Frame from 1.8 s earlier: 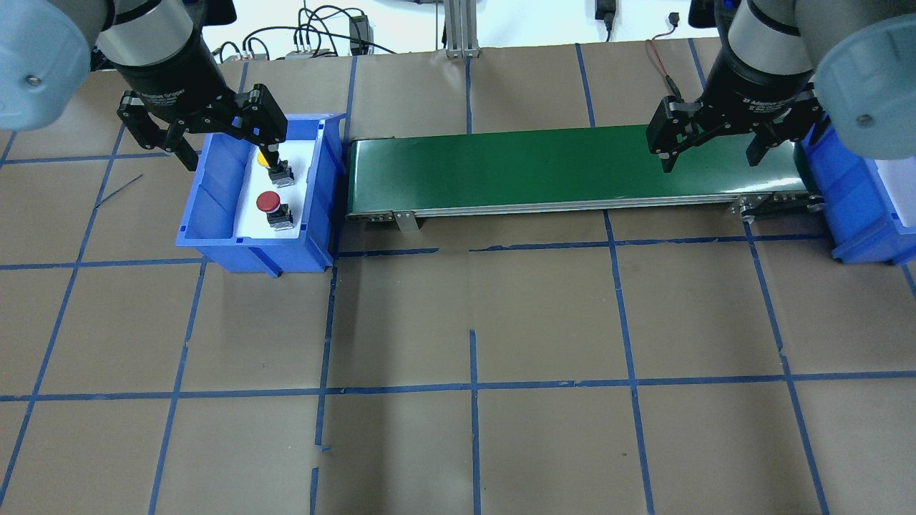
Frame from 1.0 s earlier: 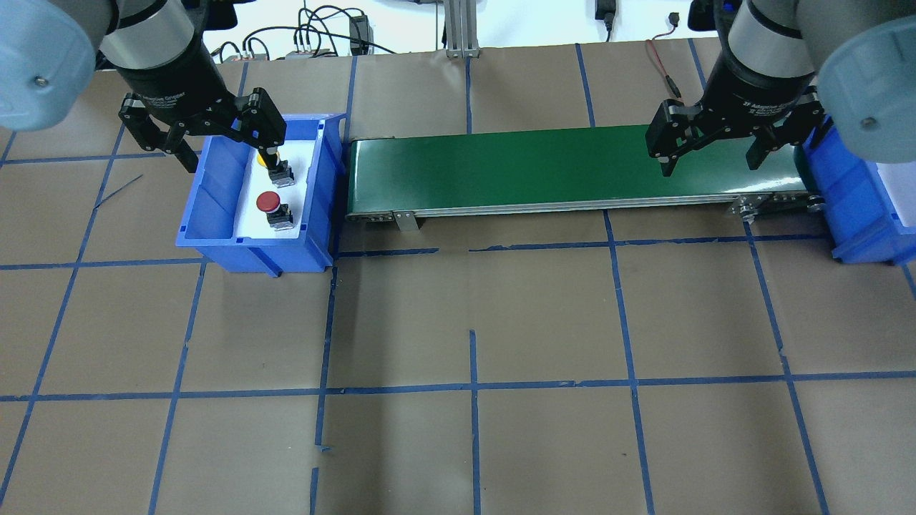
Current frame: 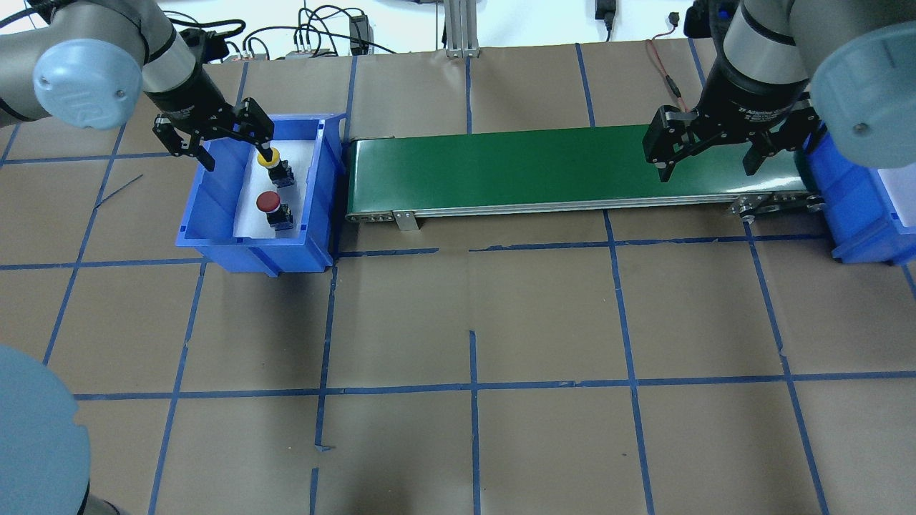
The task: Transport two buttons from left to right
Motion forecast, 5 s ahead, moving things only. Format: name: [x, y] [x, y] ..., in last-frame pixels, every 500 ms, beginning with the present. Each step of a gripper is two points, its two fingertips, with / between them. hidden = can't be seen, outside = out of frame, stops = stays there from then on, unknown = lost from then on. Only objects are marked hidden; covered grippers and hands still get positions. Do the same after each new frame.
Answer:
red push button: [275, 210] [275, 210] [275, 210] [274, 210] [270, 195] [264, 170] [263, 148] [308, 150] [353, 153] [390, 157] [402, 163]
robot's left gripper: [214, 166]/[267, 157] [237, 195]/[286, 187] [245, 205]/[291, 199] [248, 209]/[289, 202] [259, 204]/[277, 200] [246, 188]/[265, 185] [257, 140]/[277, 138] [353, 126]/[373, 124] [376, 144]/[396, 142] [375, 156]/[398, 154] [357, 138]/[408, 134]
robot's right gripper: [666, 175]/[744, 169] [666, 176]/[744, 169] [665, 169]/[743, 163] [648, 150]/[727, 150] [644, 149]/[723, 152] stops

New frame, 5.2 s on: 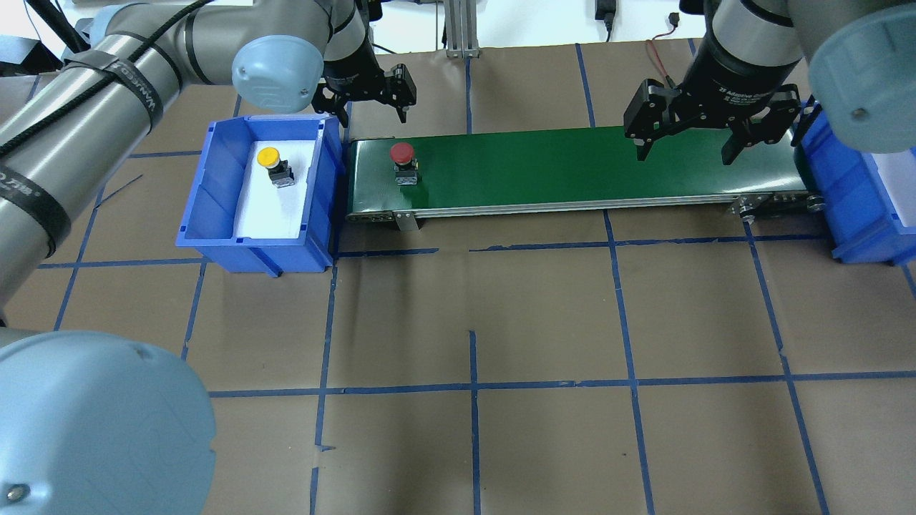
red push button: [405, 163] [413, 163] [420, 162] [427, 162] [436, 162] [444, 162] [451, 161] [459, 161] [468, 160] [475, 160] [484, 159]
yellow push button: [276, 167] [276, 167] [276, 167] [276, 167] [276, 167] [276, 167] [275, 164] [270, 156] [269, 145] [327, 133] [386, 151]
robot's left gripper: [345, 120]/[398, 116] [262, 102]/[315, 99] [227, 139]/[278, 136] [240, 168]/[289, 162] [250, 169]/[289, 164] [259, 168]/[286, 164] [257, 165]/[287, 160] [260, 159]/[281, 155] [254, 142]/[277, 138] [316, 132]/[341, 126] [380, 151]/[404, 146]

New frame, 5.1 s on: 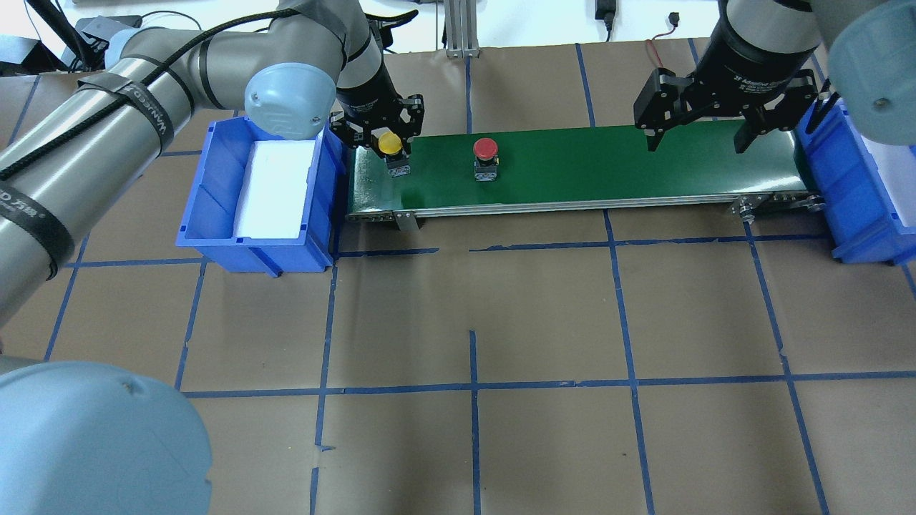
red push button: [485, 159] [494, 159] [501, 159] [511, 158] [519, 157] [528, 157] [536, 157] [543, 156] [551, 156] [560, 156] [568, 156]
yellow push button: [394, 153] [390, 159] [384, 158] [391, 164] [400, 164] [408, 164] [416, 163] [424, 163] [431, 163] [439, 162] [447, 162]
robot's left gripper: [382, 153]/[405, 148] [378, 157]/[401, 154] [372, 156]/[395, 154] [357, 155]/[403, 153] [336, 136]/[391, 132] [238, 137]/[307, 130] [176, 159]/[257, 154] [184, 171]/[262, 165] [193, 170]/[267, 164] stops

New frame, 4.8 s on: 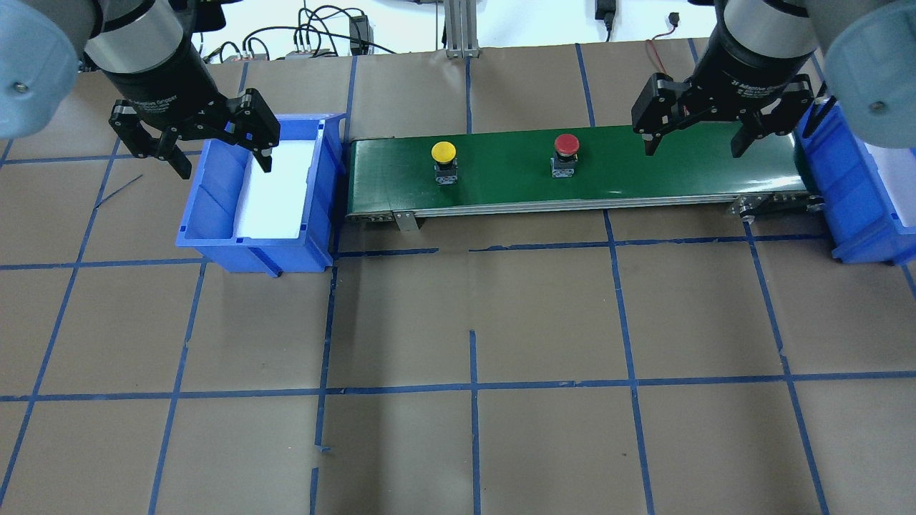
red push button: [565, 156] [573, 155] [580, 155] [588, 154] [598, 154] [607, 153] [615, 153] [623, 153] [630, 152] [638, 152] [646, 151]
yellow push button: [444, 162] [452, 162] [459, 162] [468, 162] [478, 161] [486, 160] [495, 160] [503, 160] [510, 159] [517, 159] [526, 158]
robot's right gripper: [652, 148]/[731, 150] [652, 148]/[731, 150] [651, 149]/[731, 150] [650, 151]/[729, 153] [649, 155]/[728, 157] [649, 155]/[728, 157] [650, 157]/[728, 158] [647, 178]/[725, 178] [636, 172]/[710, 171] [668, 153]/[729, 137] [755, 126]/[793, 90]

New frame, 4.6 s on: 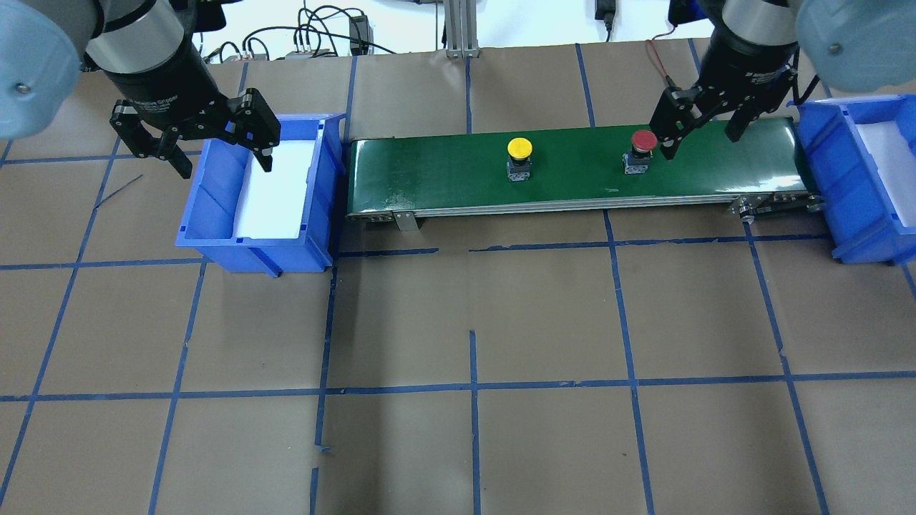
red push button: [640, 152] [649, 151] [658, 151] [667, 150] [675, 150] [682, 150] [690, 150] [697, 149] [705, 149] [713, 148] [721, 148]
yellow push button: [520, 159] [528, 158] [537, 158] [546, 157] [554, 157] [562, 157] [570, 156] [577, 156] [584, 156] [592, 155] [600, 155]
robot's right gripper: [696, 143]/[753, 121] [768, 121]/[797, 82] [784, 137]/[788, 92] [782, 162]/[772, 117] [785, 155]/[764, 113] [779, 163]/[758, 122] [772, 168]/[751, 126] [766, 171]/[747, 129] [764, 173]/[750, 131] stops

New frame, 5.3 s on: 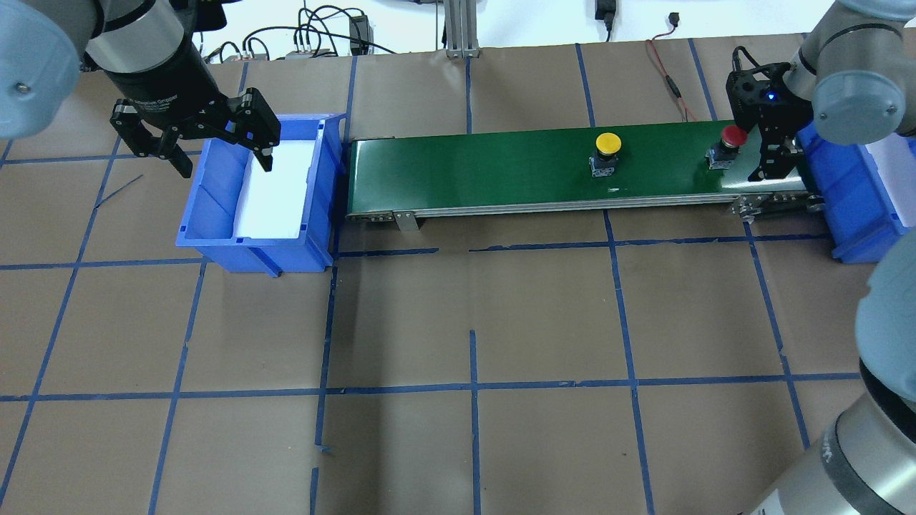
red push button: [727, 147] [732, 147] [740, 147] [748, 149] [816, 112] [890, 127] [912, 161] [911, 168] stops
yellow push button: [605, 154] [612, 154] [621, 153] [629, 153] [638, 153] [646, 152] [653, 152] [663, 152] [671, 152] [679, 151] [687, 150]
robot's right gripper: [755, 176]/[743, 133] [752, 175]/[740, 132] [750, 174]/[739, 132] [746, 167]/[740, 145] [797, 130]/[792, 111] [912, 132]/[904, 112] [915, 173]/[906, 155] outside/[910, 156] outside [828, 155]/[807, 109] [754, 169]/[741, 125]

